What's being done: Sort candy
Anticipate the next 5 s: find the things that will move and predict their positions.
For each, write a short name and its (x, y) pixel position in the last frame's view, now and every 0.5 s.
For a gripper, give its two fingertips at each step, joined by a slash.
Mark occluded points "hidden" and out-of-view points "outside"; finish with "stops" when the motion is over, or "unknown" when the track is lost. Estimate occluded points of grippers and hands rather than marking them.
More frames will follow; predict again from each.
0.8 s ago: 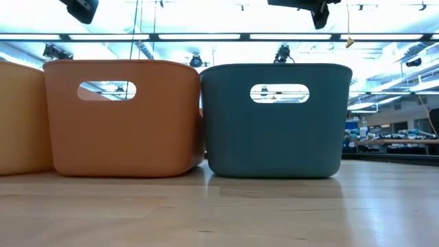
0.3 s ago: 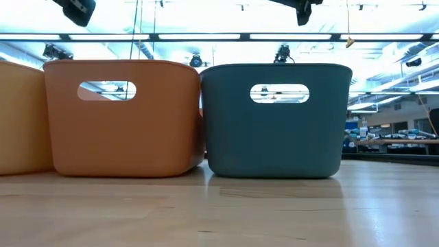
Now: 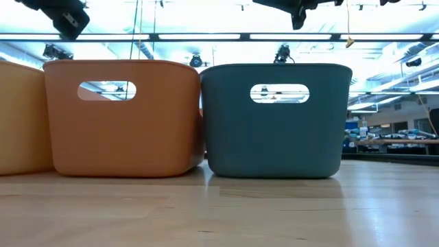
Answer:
robot's left gripper: (84, 5)/(83, 5) (77, 2)/(77, 2) outside (86, 18)/(86, 18) outside outside outside outside outside outside (68, 5)/(68, 5)
robot's right gripper: outside (250, 13)/(250, 13) (248, 12)/(248, 12) (250, 2)/(250, 2) outside outside outside outside outside outside (354, 28)/(354, 28)

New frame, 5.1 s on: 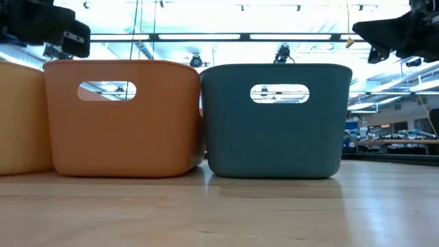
robot's left gripper: (70, 11)/(70, 11) (74, 34)/(74, 34) (98, 55)/(98, 55) (95, 44)/(95, 44) stops
robot's right gripper: (354, 28)/(354, 28) (352, 37)/(352, 37) stops

